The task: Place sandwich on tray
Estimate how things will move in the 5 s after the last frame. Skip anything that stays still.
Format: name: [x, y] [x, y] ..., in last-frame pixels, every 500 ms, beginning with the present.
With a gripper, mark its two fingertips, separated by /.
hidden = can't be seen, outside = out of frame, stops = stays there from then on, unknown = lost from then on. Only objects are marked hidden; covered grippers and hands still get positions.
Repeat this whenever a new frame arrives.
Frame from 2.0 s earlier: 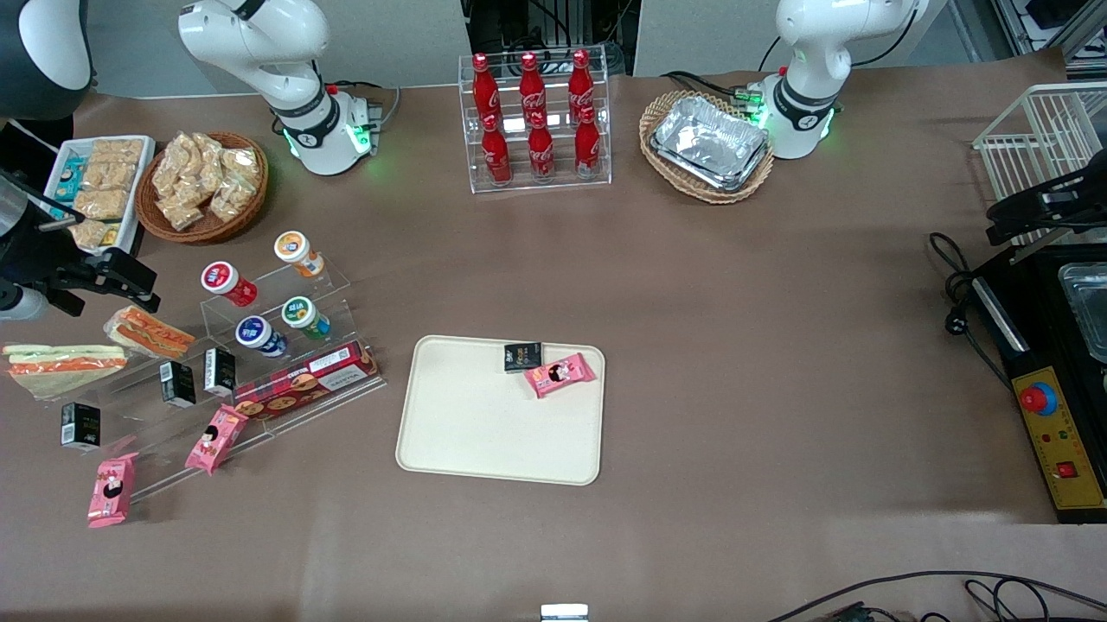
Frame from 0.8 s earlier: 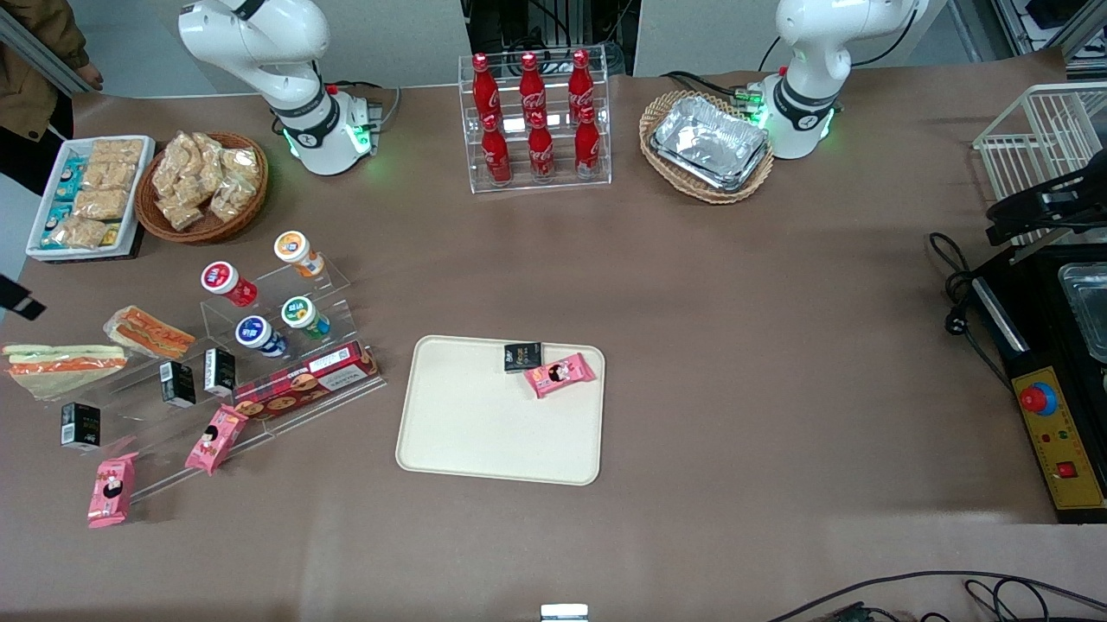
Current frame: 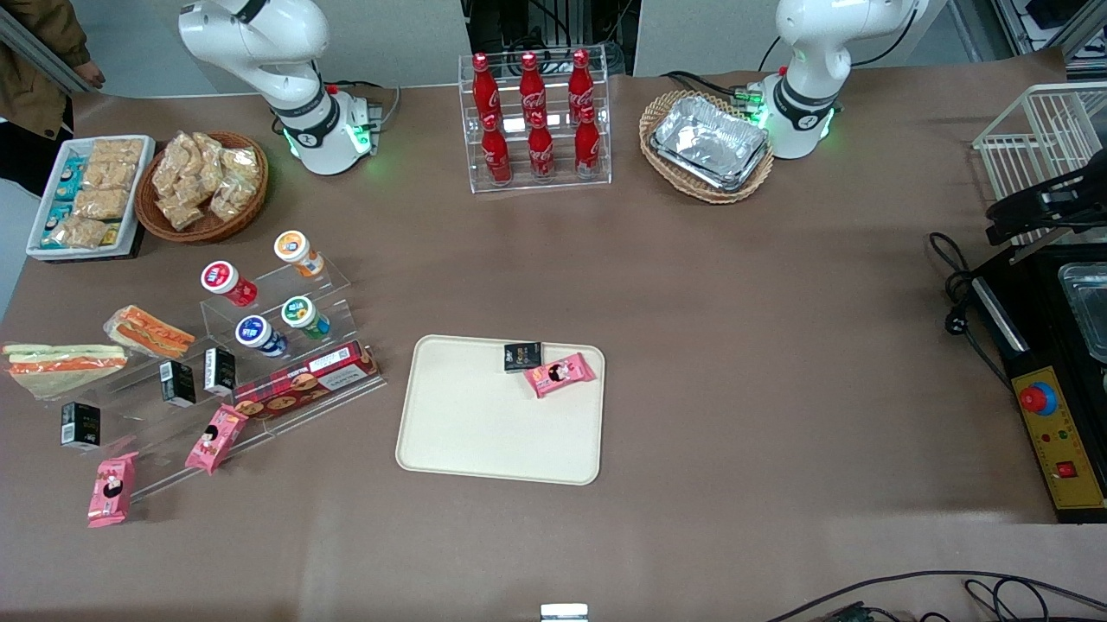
gripper: outside outside outside outside outside/[1, 411] outside outside outside [10, 348]/[14, 391] [35, 355]/[39, 397] [43, 368]/[47, 390]

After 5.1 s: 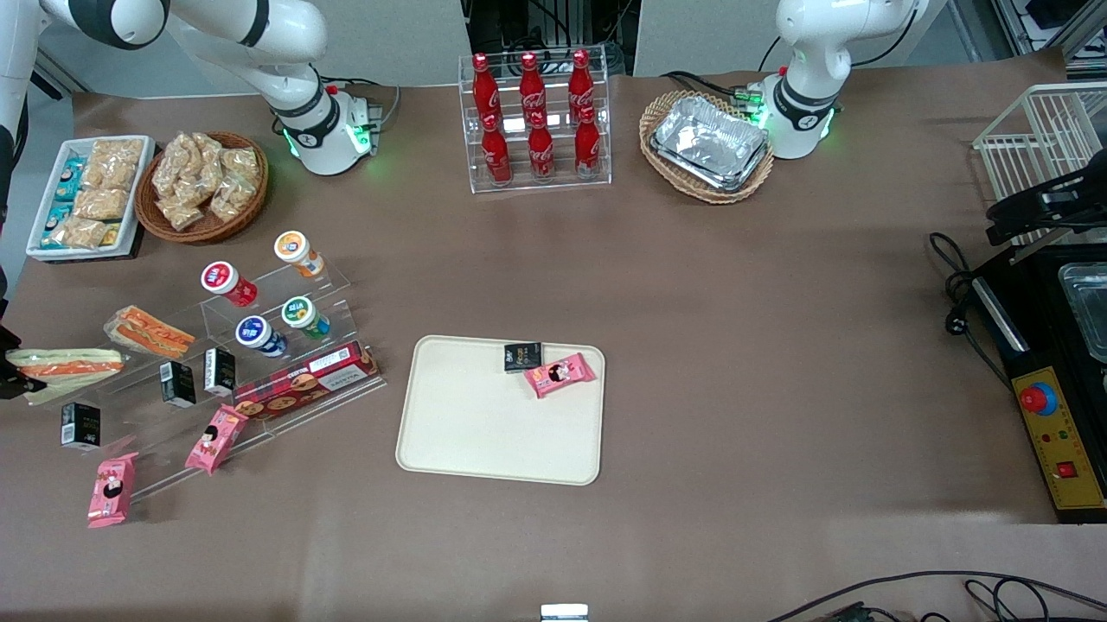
wrapped triangular sandwich: [62, 370] [111, 385] [159, 400] [207, 415] [286, 421] [336, 427] [381, 436] [461, 439] [496, 434] stops
gripper: [39, 372]/[42, 390] outside [55, 404]/[58, 420] [183, 416]/[185, 435] [268, 424]/[271, 442] [302, 424]/[306, 442] [357, 438]/[361, 457] [438, 436]/[440, 454] [472, 431]/[474, 447] [474, 429]/[477, 453] [461, 423]/[475, 464]

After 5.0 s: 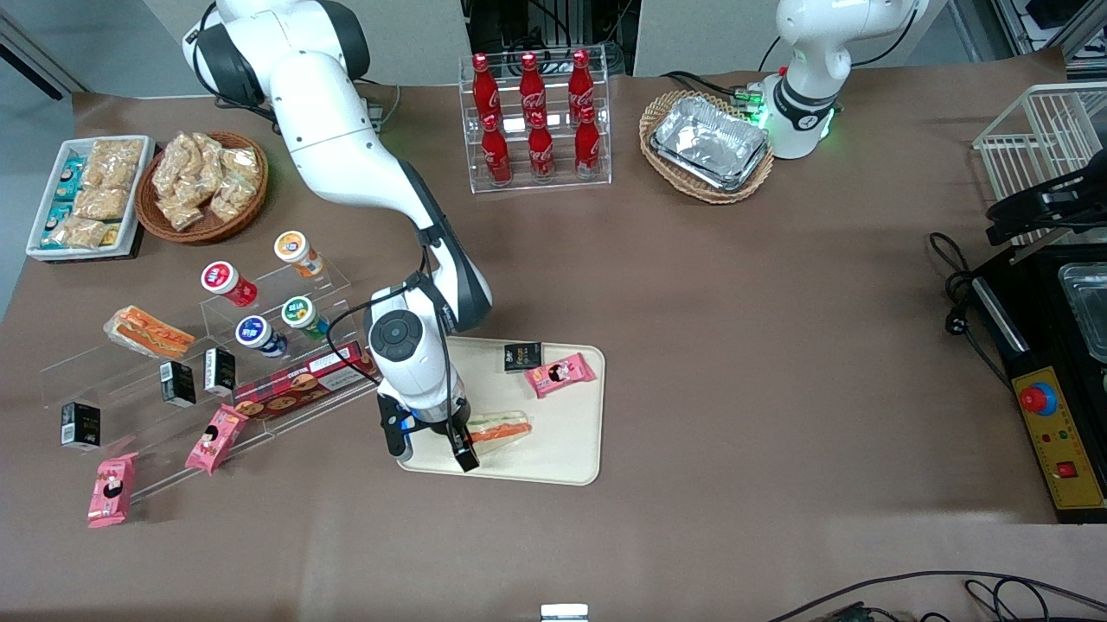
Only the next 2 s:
gripper: [462, 423]/[475, 464] [430, 417]/[446, 463] [354, 396]/[385, 437] [223, 364]/[265, 396] [131, 365]/[183, 389]

